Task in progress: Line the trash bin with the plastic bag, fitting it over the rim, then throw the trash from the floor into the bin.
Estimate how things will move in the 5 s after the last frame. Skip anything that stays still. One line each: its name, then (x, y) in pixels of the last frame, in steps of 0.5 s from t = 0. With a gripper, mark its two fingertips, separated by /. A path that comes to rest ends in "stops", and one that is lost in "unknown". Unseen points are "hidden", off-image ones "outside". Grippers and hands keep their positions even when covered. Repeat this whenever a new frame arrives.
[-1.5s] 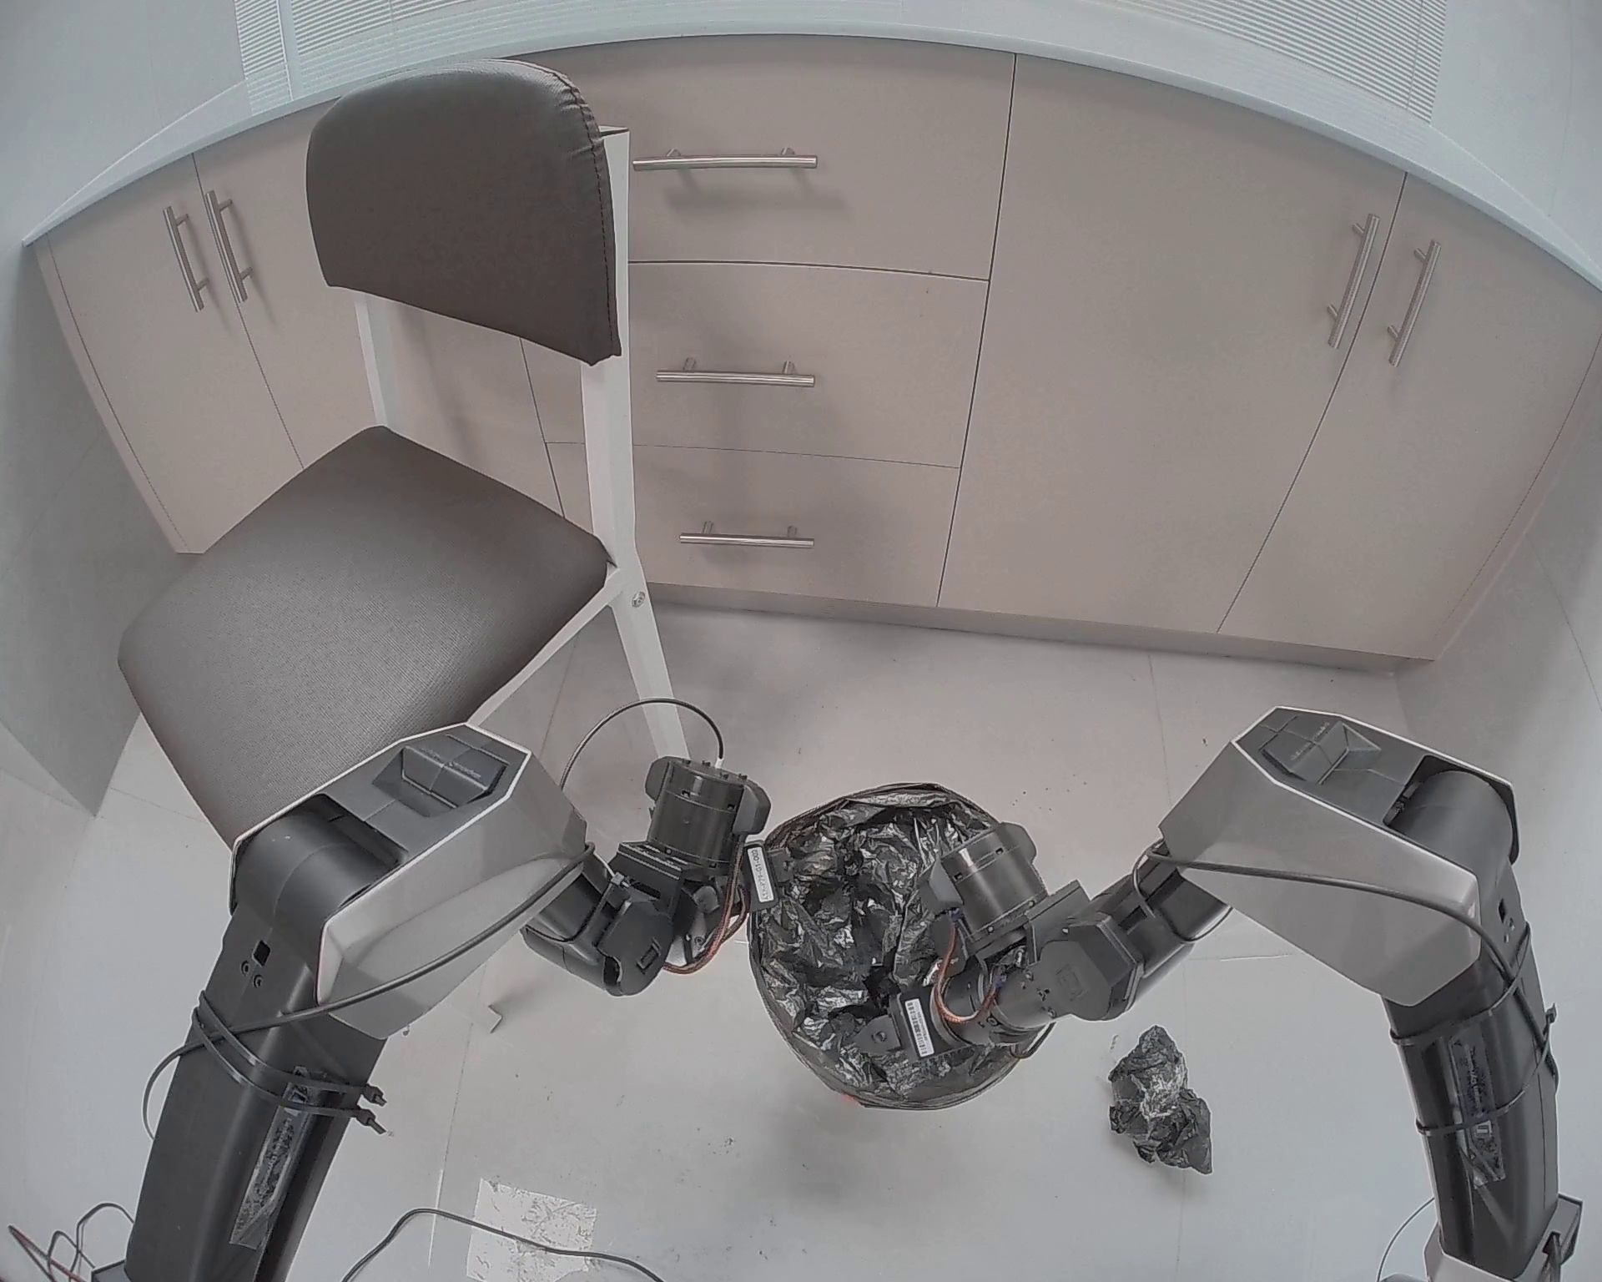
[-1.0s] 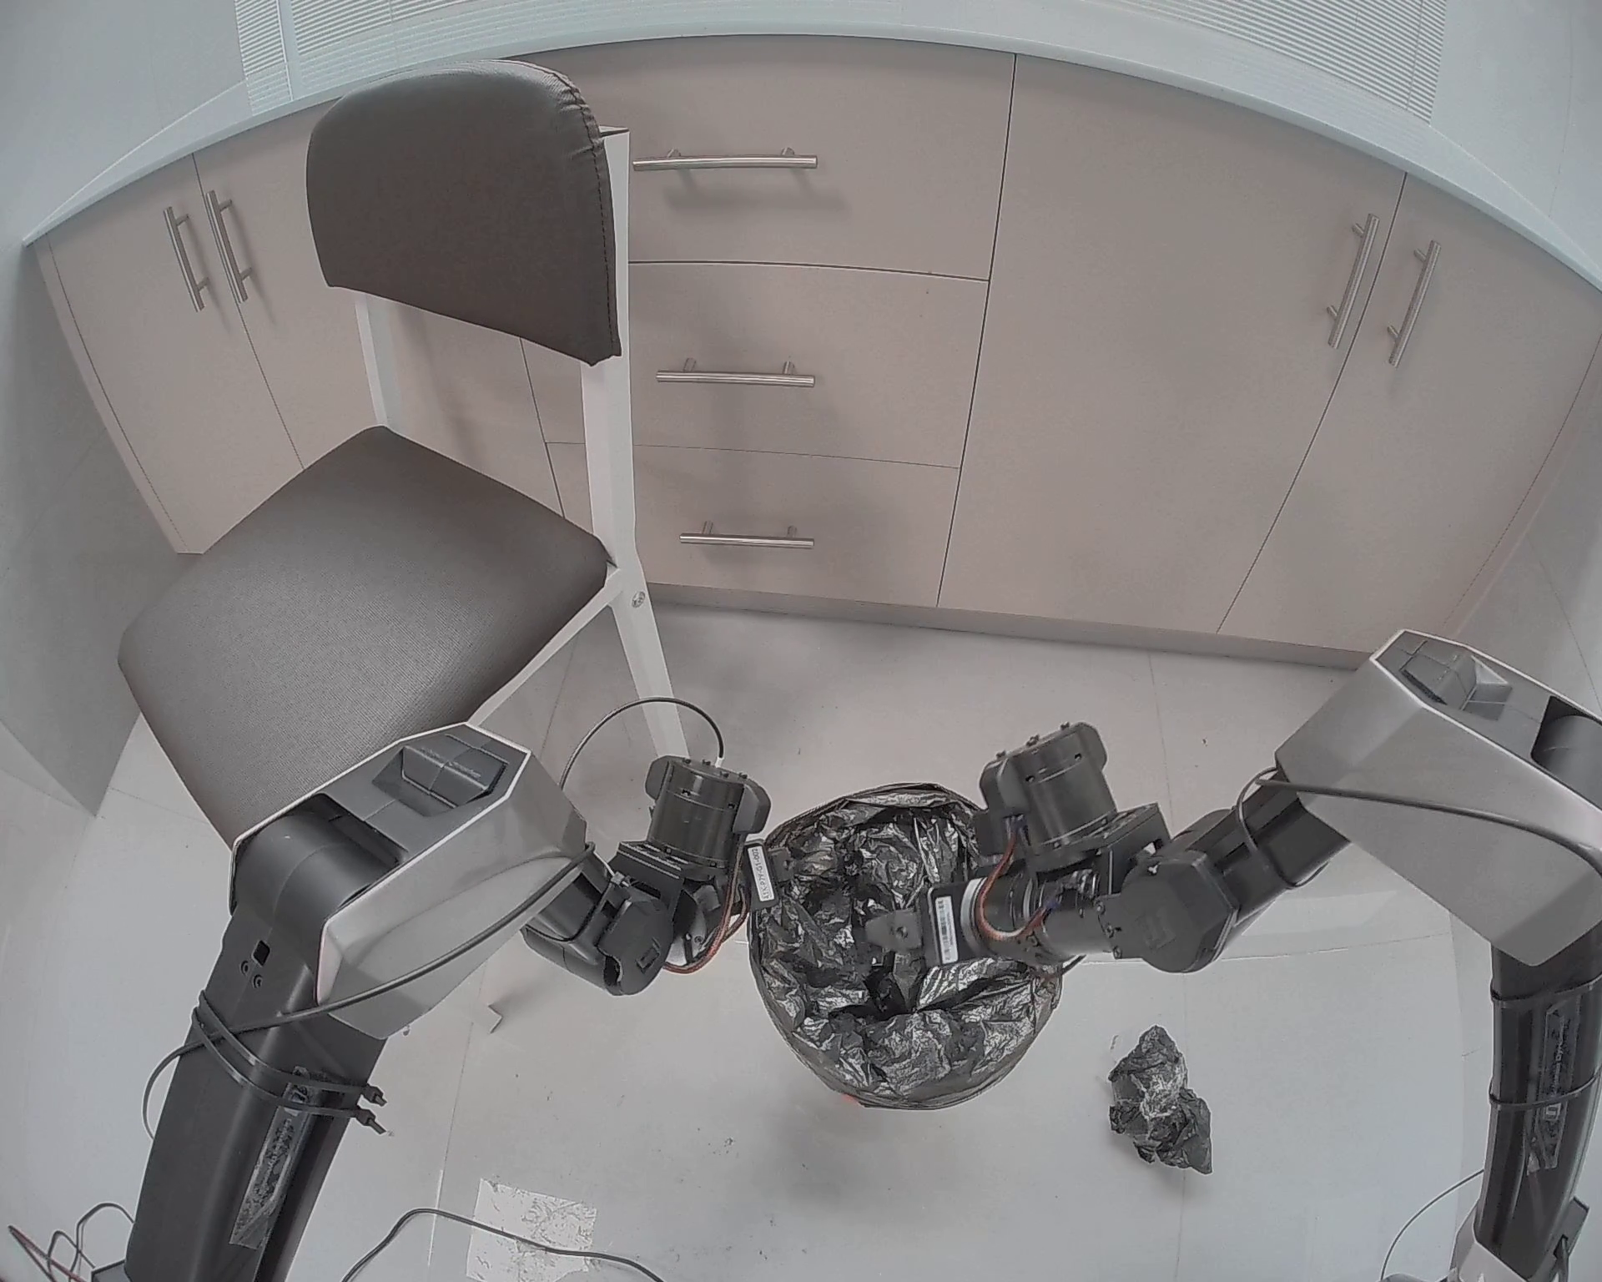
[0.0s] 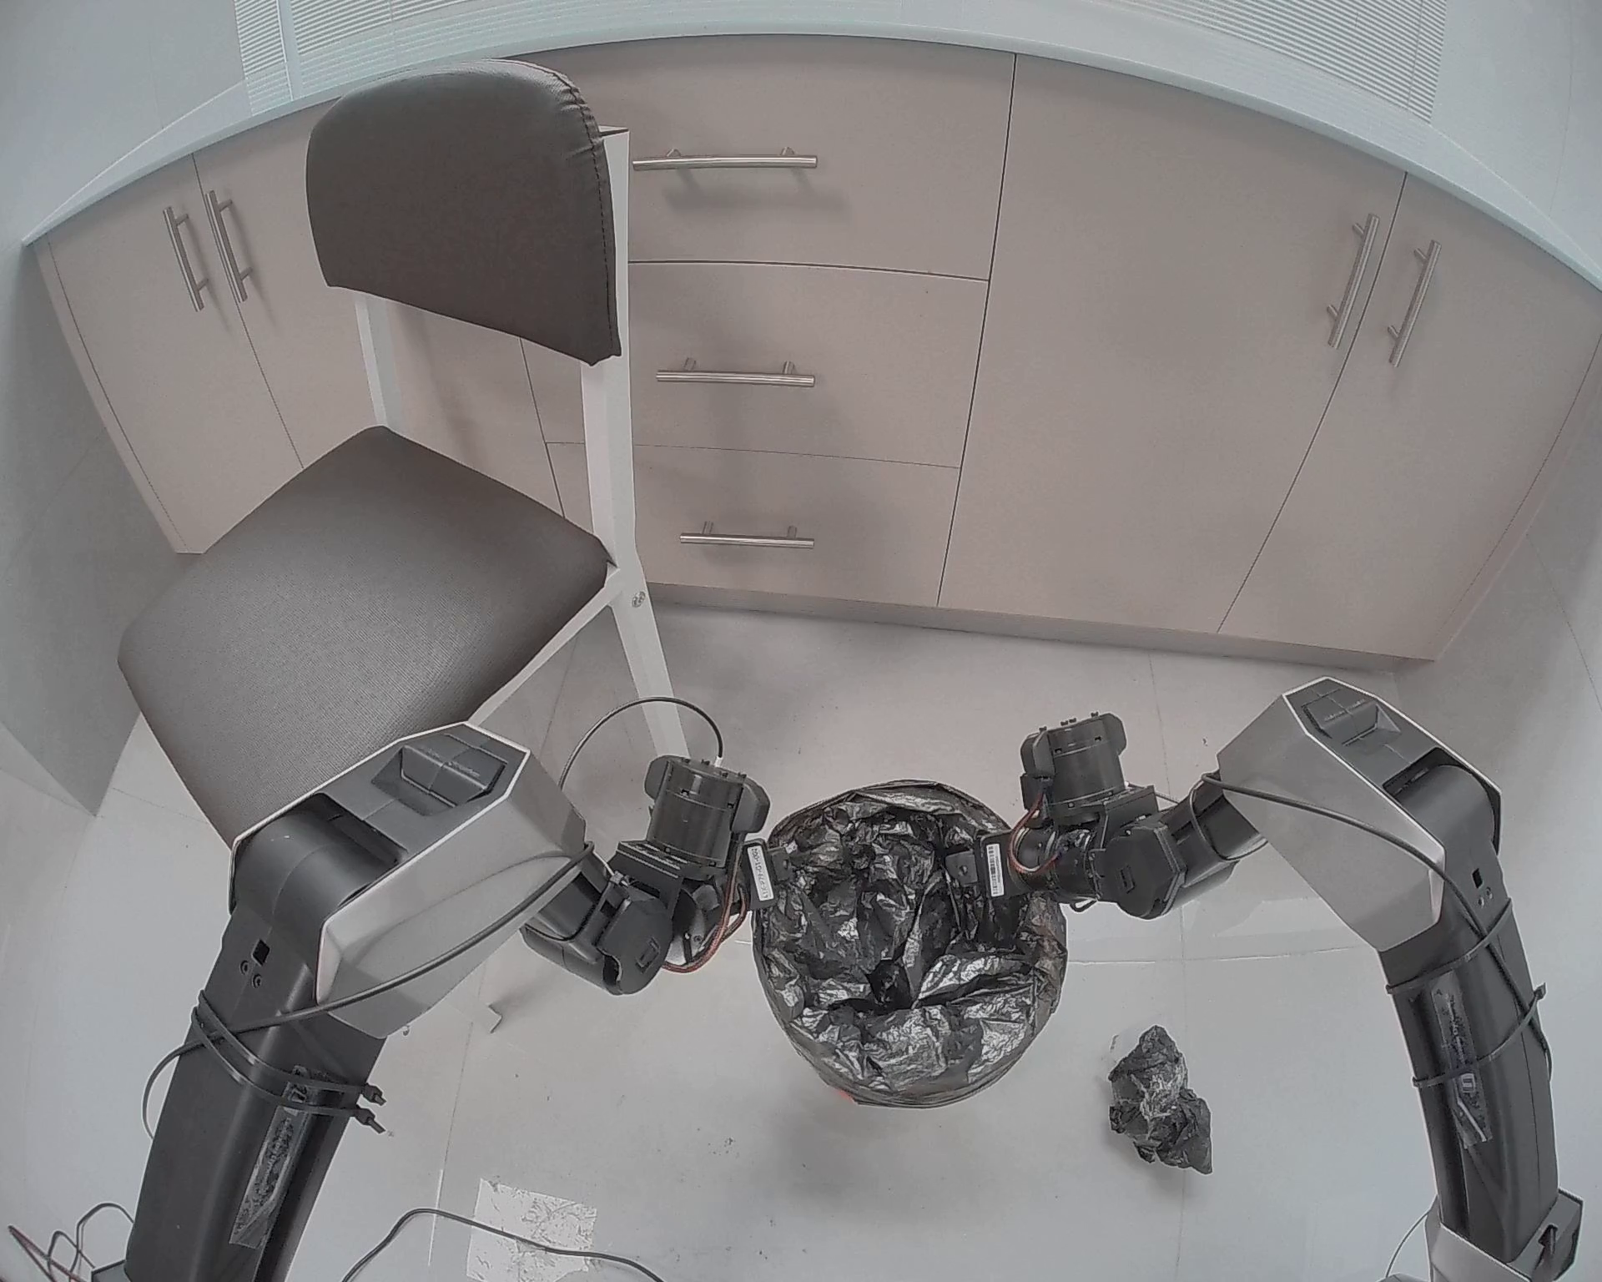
robot's right gripper: (956, 857)/(1052, 838) (956, 863)/(1051, 843) (964, 805)/(1063, 791) (955, 823)/(1054, 808) (965, 814)/(1062, 801) (979, 810)/(1073, 800) (985, 823)/(1075, 814) (1005, 831)/(1093, 823) (1009, 805)/(1099, 805) (1009, 810)/(1097, 814) (1119, 779)/(1203, 779)

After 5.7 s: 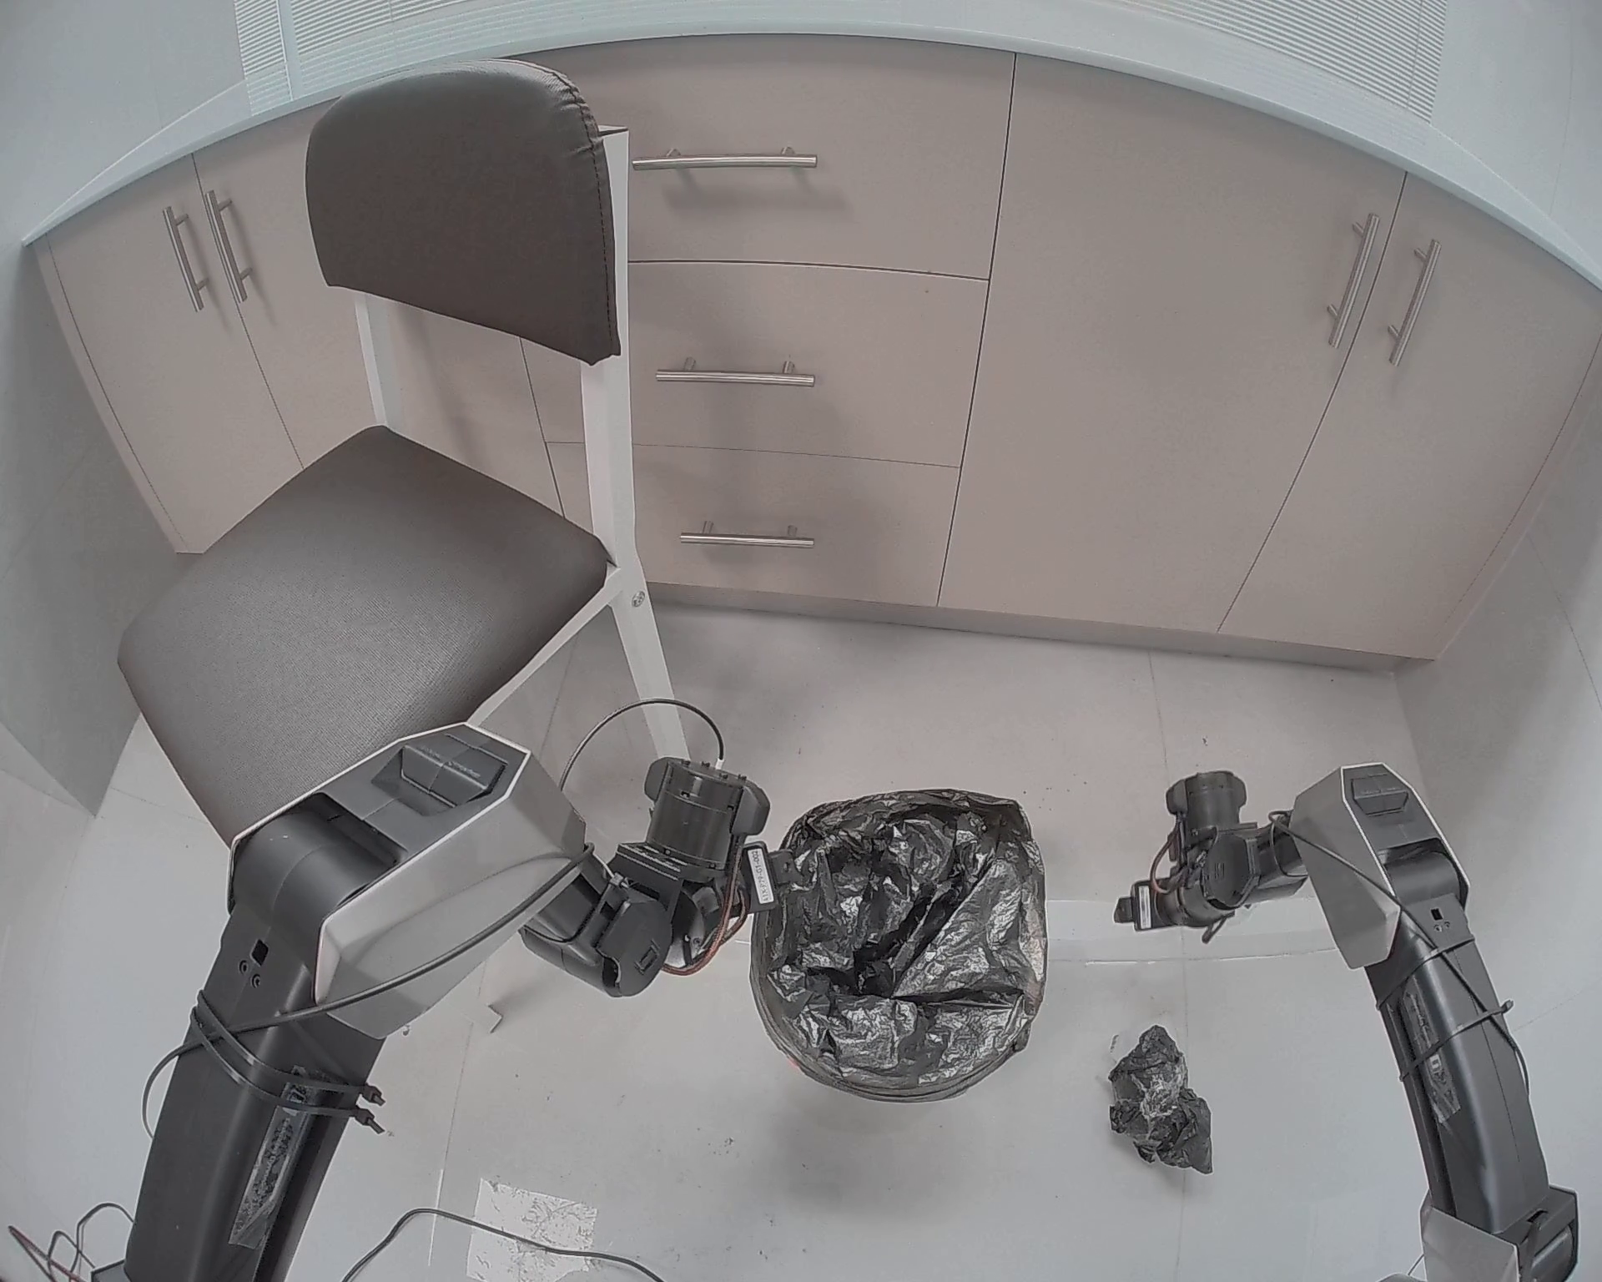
crumpled black plastic trash: (1159, 1102) (1159, 1102) (1159, 1102) (1159, 1103) (1154, 1110) (1154, 1107) (1158, 1094) (1170, 1033) (1184, 959) (1146, 909) (1066, 913)
robot's left gripper: (672, 879)/(778, 856) (680, 900)/(790, 879) (681, 1000)/(807, 994) (685, 1028)/(812, 1024) (684, 1048)/(807, 1045) stops
robot's right gripper: (1126, 911)/(1204, 900) (1122, 966)/(1200, 951) (1123, 1001)/(1199, 977) (1119, 1086)/(1194, 1057) (1121, 1088)/(1192, 1059) (1157, 1074)/(1161, 1072) (1162, 1065)/(1166, 1064) (1178, 978)/(1182, 977) (1191, 902)/(1195, 900) (1161, 842)/(1166, 839) (1077, 847)/(1082, 843)

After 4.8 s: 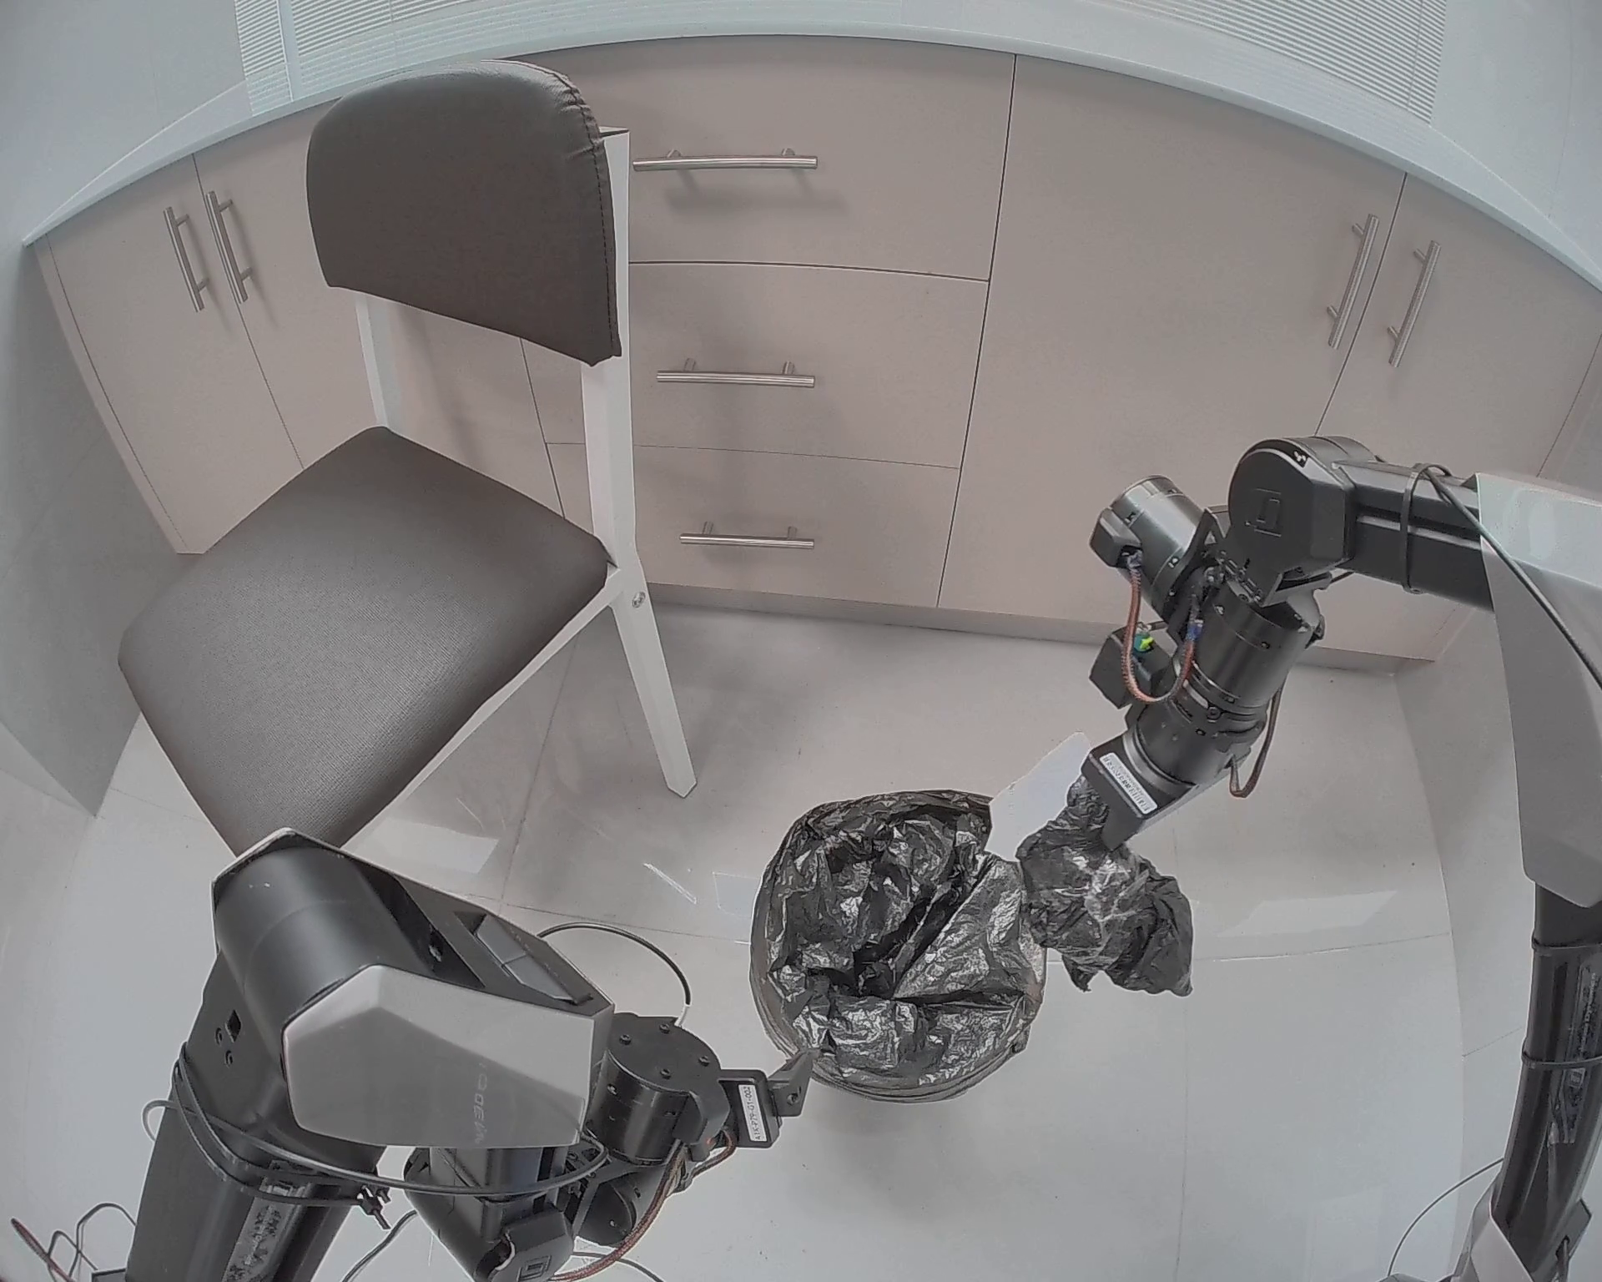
crumpled black plastic trash: (1101, 899) (1014, 934) (994, 991) (973, 989) (952, 946) (915, 950) (874, 981) (874, 981) (876, 982) (889, 987) (905, 991)
robot's right gripper: (1113, 837)/(1118, 833) (1021, 868)/(1026, 864) (983, 928)/(988, 924) (960, 920)/(965, 917) (930, 858)/(936, 855) (897, 864)/(941, 843) (862, 880)/(970, 827) (861, 874)/(929, 839) (848, 868)/(853, 865) (847, 912)/(852, 909) (866, 917)/(871, 915)

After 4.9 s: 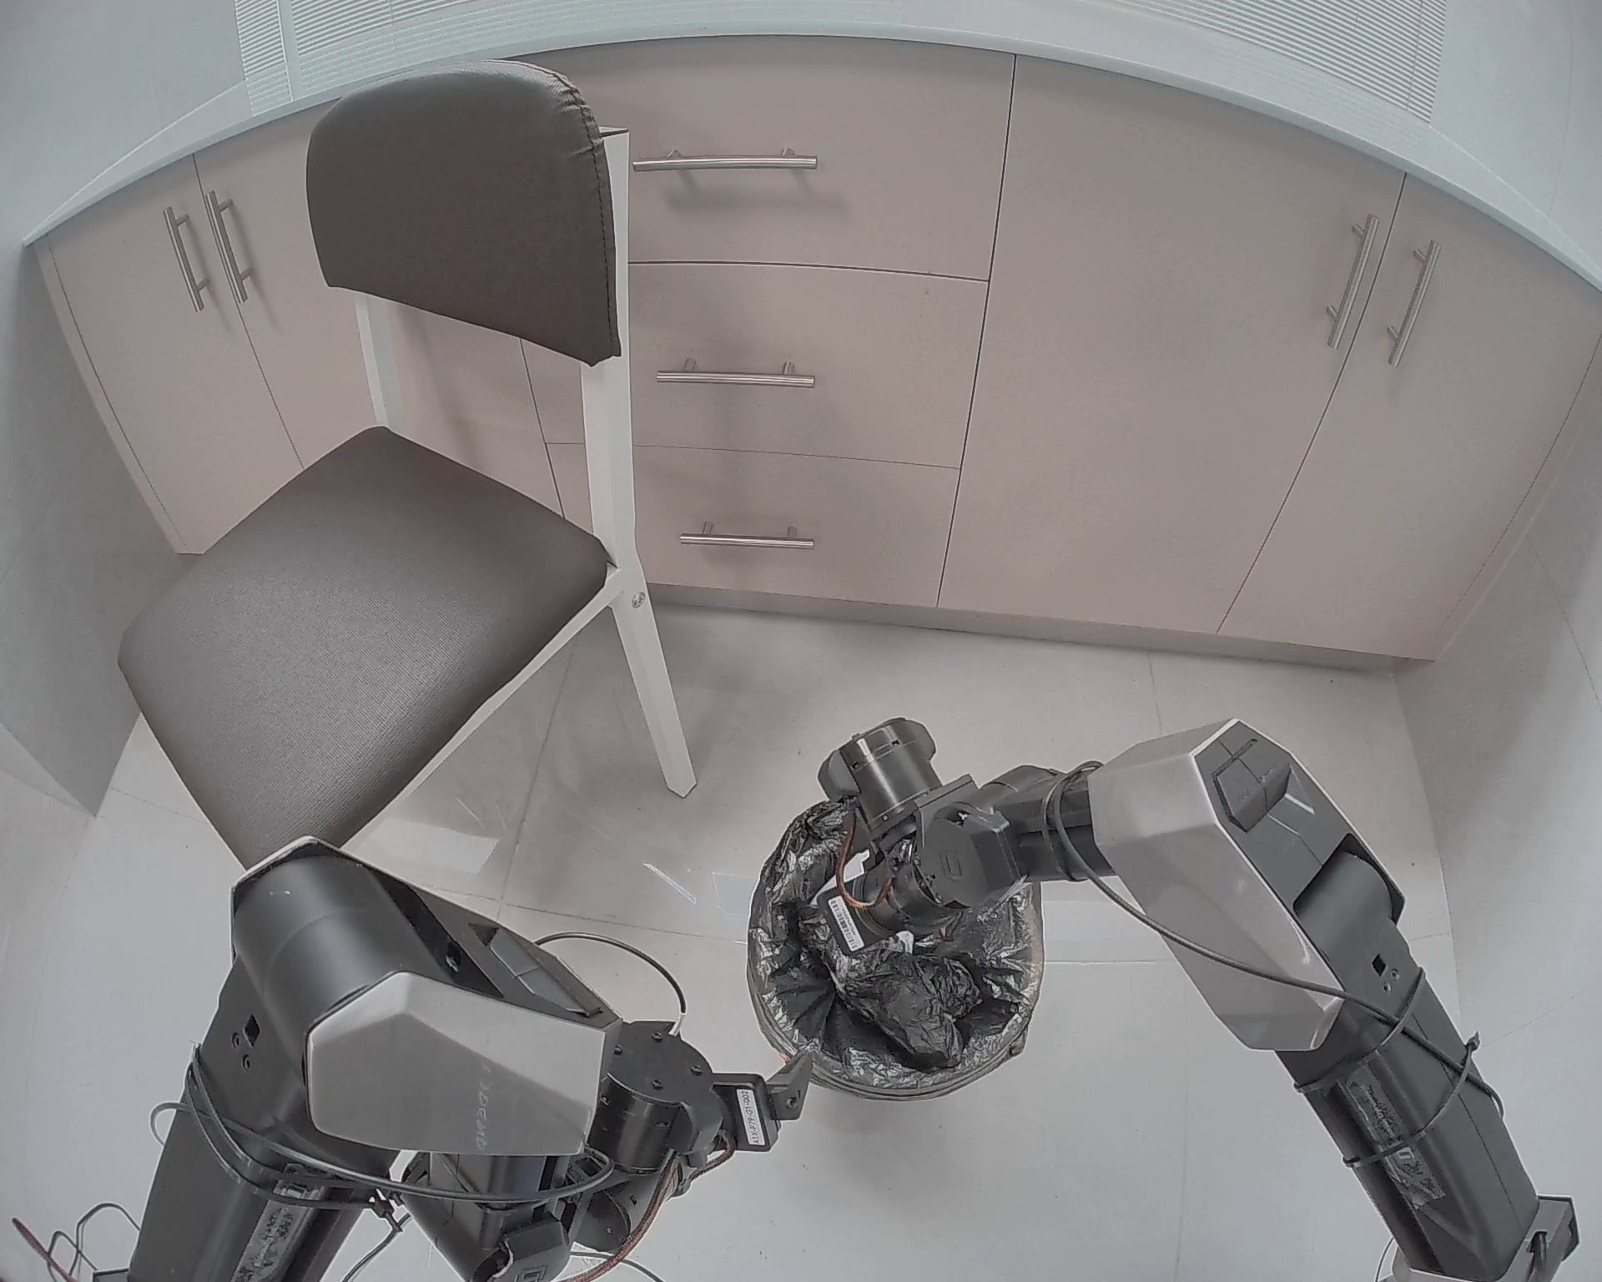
crumpled black plastic trash: (899, 989) (929, 999) (932, 1004) (937, 1010) (931, 1009) stops
robot's left gripper: (681, 1056)/(803, 1057) (682, 1055)/(804, 1056) (681, 1056)/(803, 1057) (681, 1057)/(803, 1058) (681, 1058)/(803, 1059) (678, 1062)/(800, 1064) (671, 1082)/(796, 1088) (637, 1017)/(771, 1019) (371, 784)/(519, 786) (109, 775)/(230, 791) outside/(6, 991)
robot's right gripper: (863, 907)/(867, 905) (890, 926)/(894, 924) (908, 949)/(911, 947) (909, 968)/(913, 966) (913, 972)/(917, 970) (908, 928)/(912, 926) (956, 820)/(960, 817) (1165, 609)/(1169, 604) (1460, 548)/(1464, 543) outside outside

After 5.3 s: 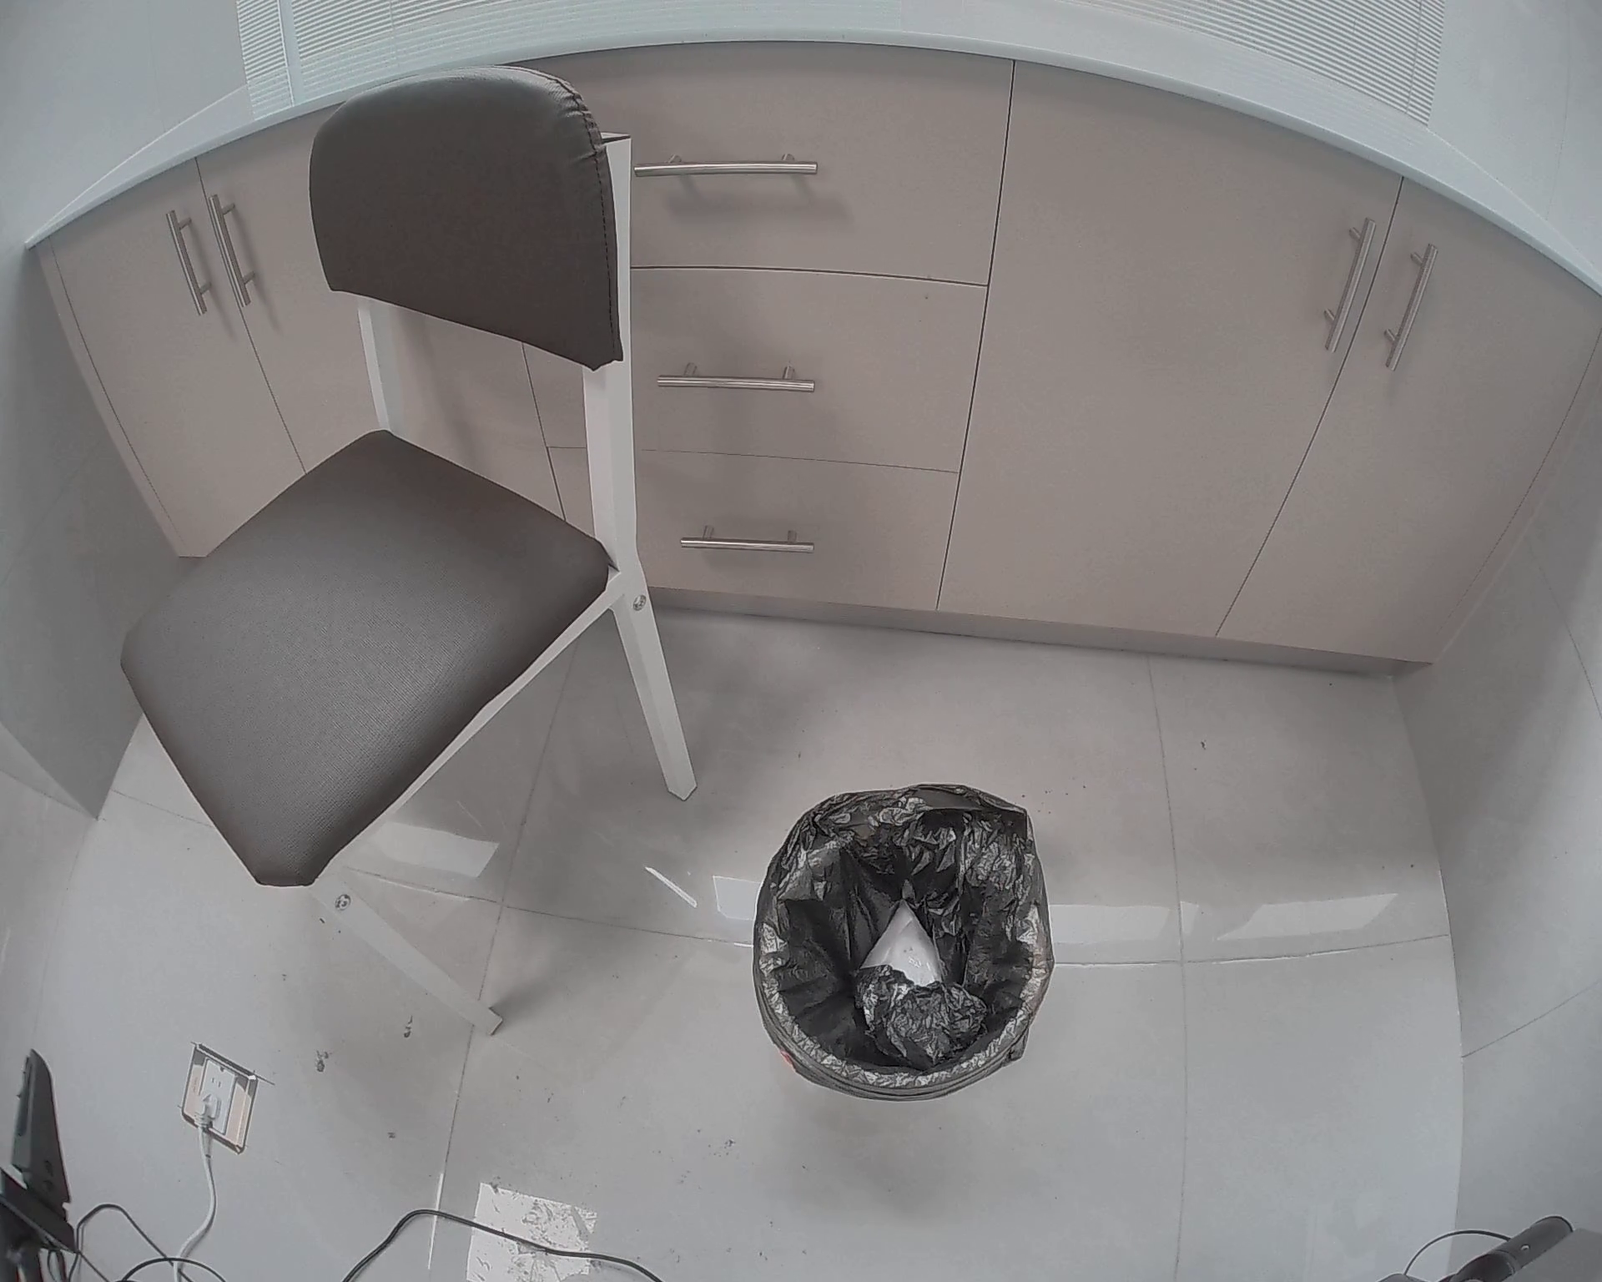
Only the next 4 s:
robot's left gripper: outside/(38, 1057) (46, 1070)/(155, 1116) (76, 1079)/(188, 1133) stops
robot's right gripper: outside outside outside outside outside outside (1555, 1043)/(1559, 1039) (1541, 1059)/(1545, 1056) (1542, 1059)/(1546, 1056)

